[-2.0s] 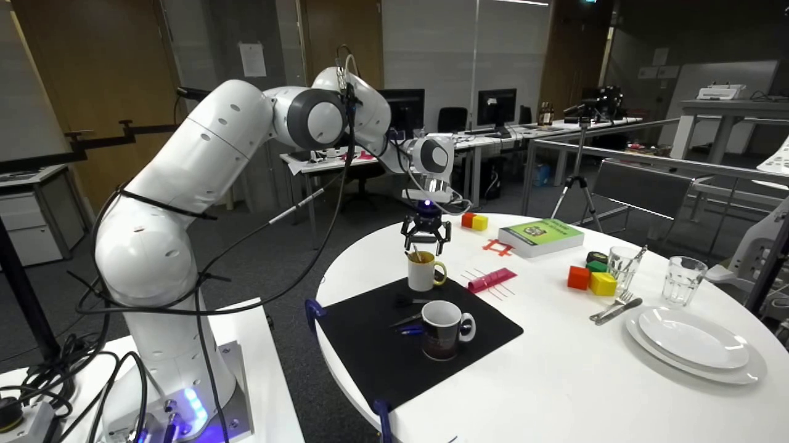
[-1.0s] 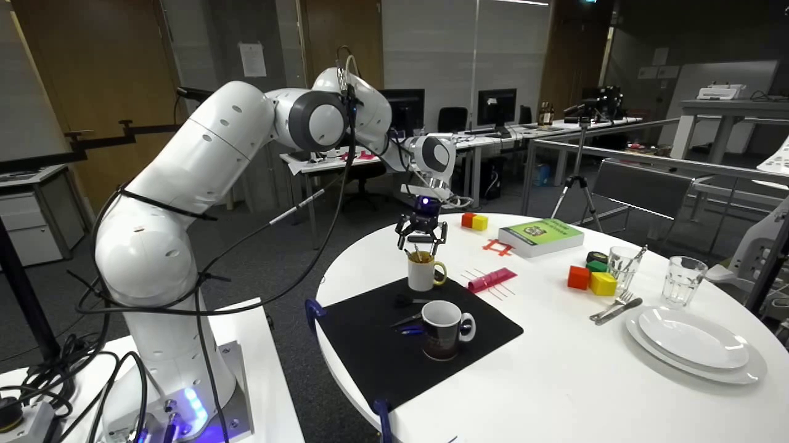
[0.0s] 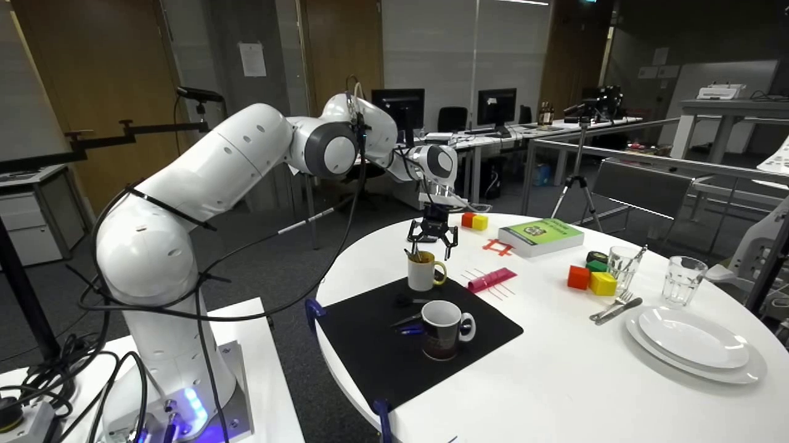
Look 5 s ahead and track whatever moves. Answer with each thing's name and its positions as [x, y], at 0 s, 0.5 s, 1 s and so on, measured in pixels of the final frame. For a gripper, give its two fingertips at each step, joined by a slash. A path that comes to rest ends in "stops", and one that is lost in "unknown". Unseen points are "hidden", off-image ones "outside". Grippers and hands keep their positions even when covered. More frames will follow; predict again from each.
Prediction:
orange pen: [420, 263] [420, 263] [420, 263] [420, 263] [420, 263] [421, 263] [425, 263] [430, 262] [429, 261] [429, 255] [429, 242]
gripper: [445, 260]/[416, 256] [446, 255]/[417, 253] [454, 255]/[425, 254] [457, 257]/[427, 257] [454, 258]/[425, 257] [449, 261]/[422, 261] [438, 265]/[428, 265] [434, 263]/[429, 263] [433, 261]/[427, 261] [431, 255]/[426, 255] [432, 241]/[427, 242]

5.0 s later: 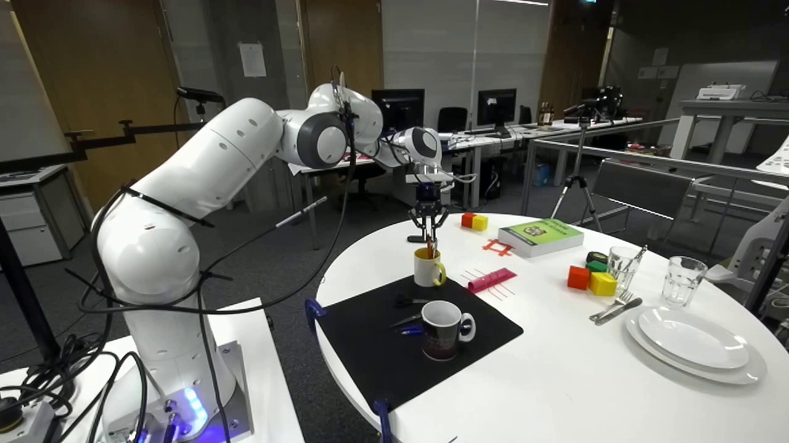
orange pen: [429, 242] [433, 224] [441, 215] [451, 221] [461, 233] [459, 240] [456, 248] [459, 249] [462, 249] [454, 257] [445, 266]
gripper: [432, 241]/[427, 242] [436, 224]/[431, 224] [444, 218]/[438, 217] [452, 224]/[447, 224] [459, 235]/[455, 234] [458, 241]/[454, 241] [452, 250]/[448, 249] [447, 256]/[443, 254] [452, 256]/[449, 254] [451, 259]/[448, 257] [439, 272]/[436, 270]

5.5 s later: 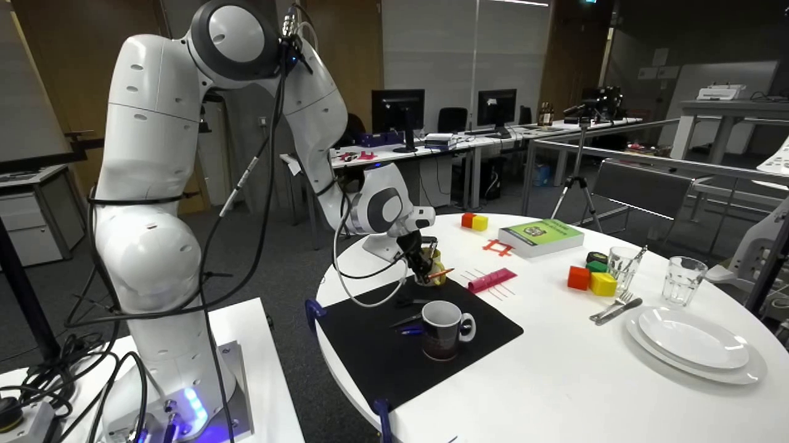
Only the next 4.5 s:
orange pen: [436, 274] [439, 284] [434, 298] stops
gripper: [427, 282]/[423, 280] [428, 290]/[425, 288] [421, 306]/[418, 304] [424, 306]/[413, 300] [423, 301]/[404, 293] [410, 289]/[387, 284] [397, 274]/[373, 268] [410, 248]/[385, 242] [418, 229]/[392, 225] unknown

